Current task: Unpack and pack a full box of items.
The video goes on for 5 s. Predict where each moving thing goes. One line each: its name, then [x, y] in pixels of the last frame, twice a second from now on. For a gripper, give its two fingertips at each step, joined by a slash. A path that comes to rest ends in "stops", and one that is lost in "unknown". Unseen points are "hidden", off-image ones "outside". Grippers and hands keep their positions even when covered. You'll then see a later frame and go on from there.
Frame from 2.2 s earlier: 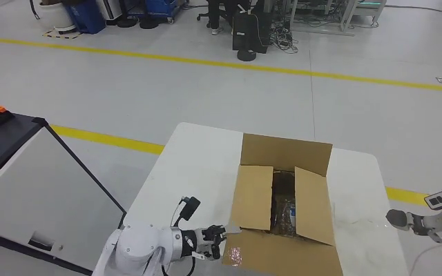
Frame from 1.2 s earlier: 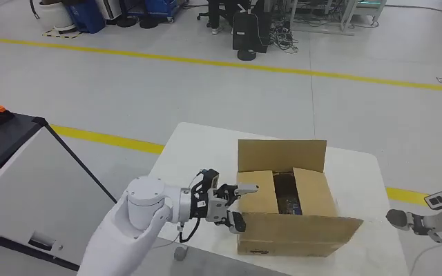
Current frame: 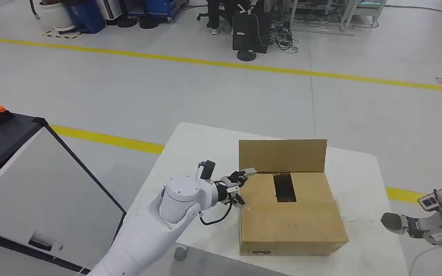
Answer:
brown cardboard box: [289, 202] [289, 202] [289, 202] [289, 202] [289, 202] [289, 202] [289, 200] [289, 195] stops
left gripper: [257, 170]/[244, 206] [263, 166]/[247, 202] [265, 195]/[245, 217] [269, 232]/[247, 238] [274, 241]/[251, 243] [285, 262]/[261, 254] [292, 266]/[267, 254] [290, 248]/[267, 236] [291, 236]/[267, 224] [262, 221]/[233, 199] [251, 219]/[221, 195]
right gripper: [381, 219]/[434, 190] [382, 220]/[435, 191] [382, 220]/[435, 191] [382, 220]/[435, 191] [382, 220]/[435, 191] [382, 220]/[435, 191] [382, 220]/[435, 191] [382, 220]/[435, 191] [382, 220]/[435, 191] [389, 193]/[441, 163] [374, 178]/[423, 146]

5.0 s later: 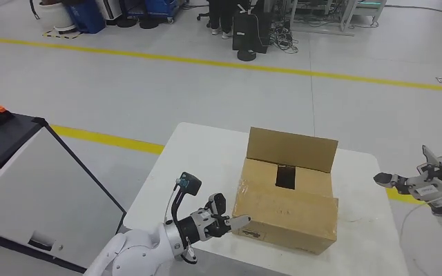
brown cardboard box: [288, 193] [288, 193] [288, 193] [288, 193] [288, 194] [288, 195] [287, 199] [286, 203] stops
left gripper: [251, 219]/[221, 195] [251, 219]/[221, 195] [251, 219]/[221, 195] [251, 219]/[221, 195] [251, 219]/[221, 195] [251, 219]/[221, 195] [251, 219]/[221, 195] [251, 219]/[221, 195] [255, 218]/[226, 194] [268, 202]/[242, 183] [272, 180]/[247, 171]
right gripper: [374, 178]/[423, 146] [371, 170]/[416, 140] [360, 153]/[393, 125] [349, 148]/[373, 119] [342, 151]/[365, 124] [336, 154]/[356, 129] [332, 164]/[350, 142] [328, 175]/[344, 156] [326, 182]/[339, 164] [326, 182]/[341, 163] [328, 183]/[343, 163]

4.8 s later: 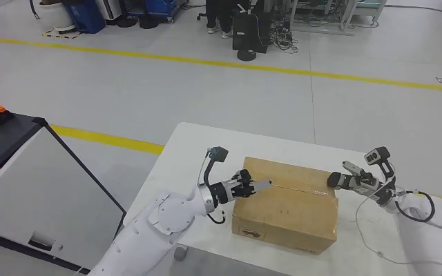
left gripper: [271, 182]/[247, 171] [274, 177]/[248, 171] [276, 175]/[249, 172] [278, 176]/[251, 174] [280, 177]/[253, 177] stops
right gripper: [328, 182]/[343, 163] [328, 183]/[344, 163] [332, 184]/[348, 163] [340, 184]/[360, 163] [348, 183]/[371, 162] [356, 189]/[383, 166] [367, 203]/[397, 176] [375, 216]/[405, 185] [369, 221]/[395, 189] [354, 227]/[375, 192] [347, 230]/[367, 193]

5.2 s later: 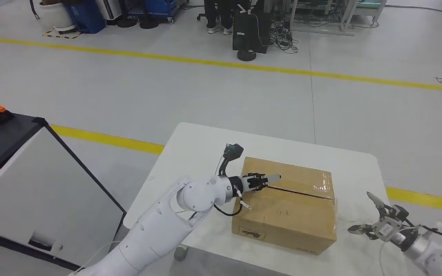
right gripper: [347, 230]/[367, 193] [342, 229]/[361, 193] [337, 227]/[356, 194] [332, 226]/[350, 195] [335, 220]/[346, 200] [345, 212]/[347, 208] [357, 207]/[360, 202] [339, 201]/[349, 190] [332, 208]/[353, 179] [329, 204]/[346, 174] [315, 212]/[327, 179]

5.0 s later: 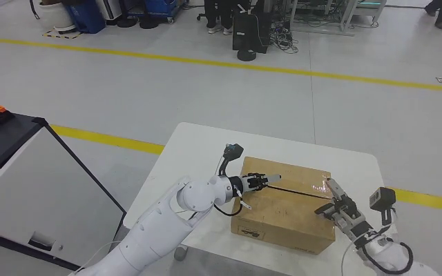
right gripper: [315, 212]/[327, 179] [331, 230]/[351, 196] [367, 253]/[385, 214] [376, 263]/[384, 219] [356, 249]/[360, 205] [339, 235]/[341, 195] [336, 226]/[340, 201] [338, 218]/[342, 203] [344, 210]/[347, 202] [350, 202]/[352, 200] [350, 202]/[352, 200]

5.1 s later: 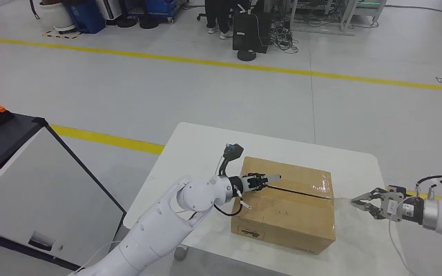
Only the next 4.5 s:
right gripper: [350, 202]/[352, 200] [343, 197]/[344, 195] [333, 199]/[334, 196] [323, 200]/[324, 198] [327, 203]/[324, 187] [335, 207]/[327, 173] [344, 205]/[331, 159] [331, 202]/[314, 154] [312, 200]/[291, 152] [300, 194]/[278, 146]

